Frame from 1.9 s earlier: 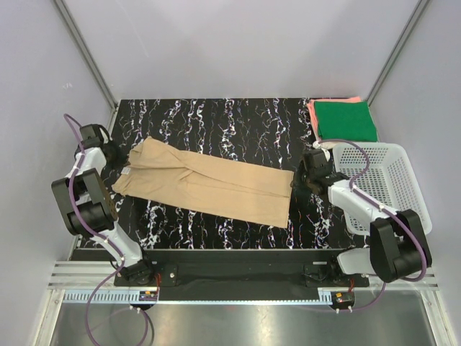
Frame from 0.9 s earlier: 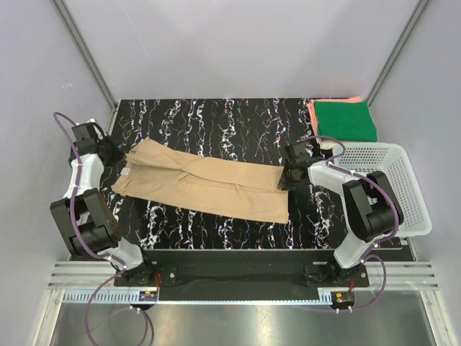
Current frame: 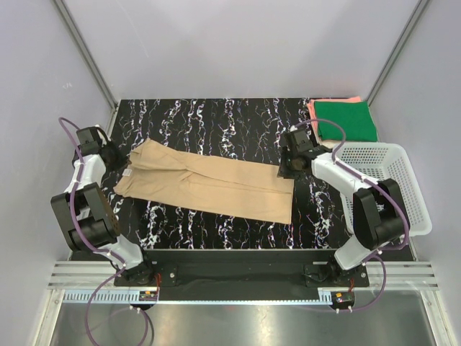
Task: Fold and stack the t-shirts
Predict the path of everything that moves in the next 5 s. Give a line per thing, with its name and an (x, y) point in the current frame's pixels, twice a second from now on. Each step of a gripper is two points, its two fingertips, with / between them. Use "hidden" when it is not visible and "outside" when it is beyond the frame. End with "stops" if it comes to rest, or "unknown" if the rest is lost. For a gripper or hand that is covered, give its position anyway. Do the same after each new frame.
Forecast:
robot's left gripper: (130, 161)/(130, 161) (130, 158)/(130, 158) (130, 154)/(130, 154) (130, 153)/(130, 153) (130, 151)/(130, 151) (126, 146)/(126, 146) (128, 166)/(128, 166) (128, 179)/(128, 179) (130, 169)/(135, 166) (139, 153)/(143, 150) (142, 150)/(145, 148)
robot's right gripper: (278, 176)/(283, 177) (232, 168)/(238, 166) (264, 170)/(269, 170) (291, 187)/(295, 188) (288, 187)/(291, 188) (290, 186)/(293, 187) (291, 186)/(294, 186) (292, 185)/(295, 186) (286, 177)/(292, 179) (214, 151)/(221, 150) (208, 158)/(214, 157)

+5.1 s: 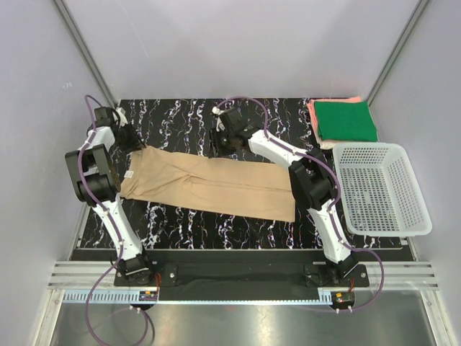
tan t-shirt: (207, 184) (207, 183) (207, 181) (207, 181) (209, 182) (209, 182) (209, 182) (209, 182) (204, 172) (207, 165) (207, 165)
robot's left gripper: (142, 148)/(145, 146) (145, 146)/(146, 146) (140, 142)/(141, 141) (137, 144)/(139, 142) (147, 145)/(150, 144) (154, 167)/(157, 166) (150, 177)/(153, 176) (146, 183)/(149, 181) (143, 152)/(146, 150) (150, 133)/(154, 129) (219, 162)/(222, 162)
robot's right gripper: (210, 157)/(216, 156) (216, 159)/(221, 158) (235, 159)/(236, 159) (235, 158)/(236, 159) (241, 158)/(244, 158) (223, 156)/(223, 156) (176, 167)/(176, 167) (183, 172)/(183, 172) (206, 148)/(207, 148) (232, 149)/(232, 149) (262, 154)/(262, 154)

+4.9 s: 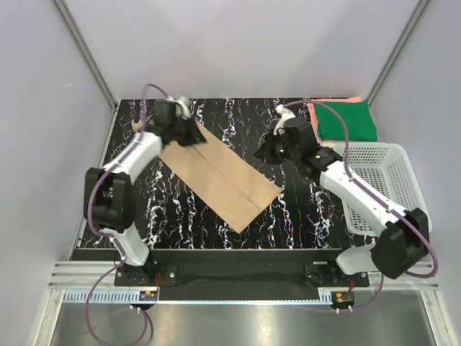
tan t-shirt: (207, 165) (207, 165) (205, 170) (204, 174) (204, 174) (204, 174) (216, 176) (231, 173) (235, 172) stops
robot's left gripper: (202, 142)/(205, 141) (228, 198)/(231, 198) (214, 217)/(217, 217) (193, 215)/(199, 214) (171, 159)/(175, 157) (163, 142)/(167, 140) (181, 137)/(184, 135) (215, 128)/(218, 126) (218, 133)/(222, 131) (218, 181)/(222, 181) (219, 220)/(219, 220)
robot's right gripper: (255, 155)/(256, 155) (269, 161)/(270, 162) (268, 183)/(276, 184) (263, 208)/(270, 208) (264, 205)/(270, 205) (267, 206)/(268, 206) (274, 216)/(274, 216) (278, 224)/(278, 224) (271, 223)/(276, 225) (273, 221)/(273, 221) (273, 225)/(273, 225)

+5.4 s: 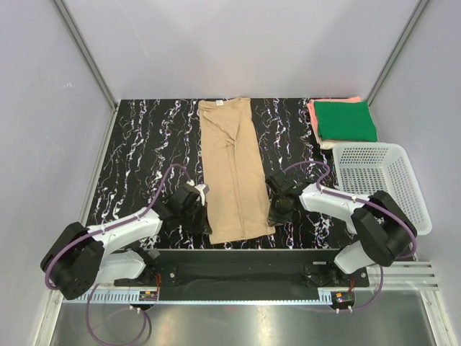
robot's left gripper: (211, 232)/(211, 232) (209, 232)/(212, 232) (205, 238)/(209, 237) (206, 239)/(210, 238) (208, 240)/(212, 239) (209, 240)/(209, 240) (208, 236)/(212, 235) (205, 236)/(211, 234) (209, 238)/(212, 237) (208, 237)/(208, 237) (210, 231)/(210, 231)
robot's right gripper: (270, 224)/(270, 224) (271, 221)/(276, 223) (274, 222)/(278, 223) (274, 231)/(278, 233) (275, 232)/(276, 232) (275, 232)/(275, 232) (275, 232)/(275, 232) (275, 232)/(275, 232) (274, 230)/(274, 230) (274, 232)/(274, 232) (270, 227)/(270, 227)

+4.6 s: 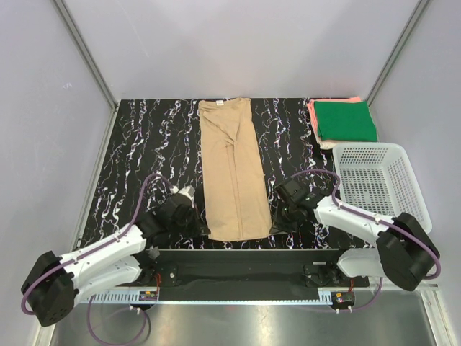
tan t-shirt: (234, 172) (232, 168) (231, 152) (231, 143) (231, 141) stops
robot's left gripper: (209, 232)/(209, 232) (209, 228)/(209, 228) (211, 177)/(211, 177) (206, 148)/(206, 148) (202, 149)/(202, 149) (200, 144)/(201, 143) (197, 145)/(200, 143) (210, 152)/(210, 152) (208, 134)/(208, 134) (212, 138)/(212, 138) (221, 172)/(222, 172)
robot's right gripper: (271, 232)/(271, 232) (266, 220)/(266, 220) (257, 173)/(257, 173) (257, 143)/(257, 143) (258, 140)/(258, 140) (252, 132)/(255, 132) (257, 142)/(260, 142) (257, 146)/(257, 146) (251, 133)/(252, 133) (259, 148)/(262, 149) (258, 165)/(263, 166)

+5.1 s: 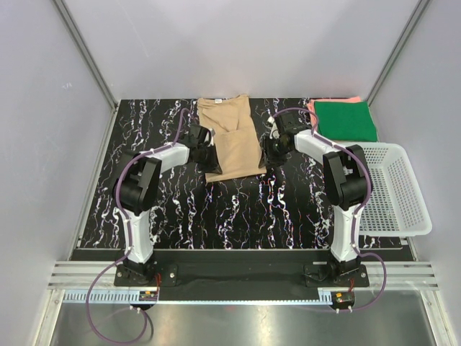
tan t-shirt: (231, 138) (236, 146) (240, 154) (245, 161) (247, 163) (249, 165) stops
robot's left gripper: (221, 173)/(222, 172) (220, 172)/(221, 172) (214, 184)/(216, 184) (208, 203)/(215, 202) (214, 206)/(218, 205) (211, 208)/(217, 207) (211, 210)/(219, 208) (218, 190)/(225, 189) (218, 201)/(224, 201) (212, 208)/(220, 207) (217, 210)/(225, 208)
robot's right gripper: (260, 167)/(266, 168) (264, 170)/(266, 171) (271, 185)/(271, 185) (275, 206)/(275, 206) (279, 211)/(279, 211) (280, 211)/(280, 211) (279, 210)/(282, 211) (278, 202)/(280, 203) (280, 203)/(280, 203) (280, 209)/(284, 211) (281, 210)/(283, 212)

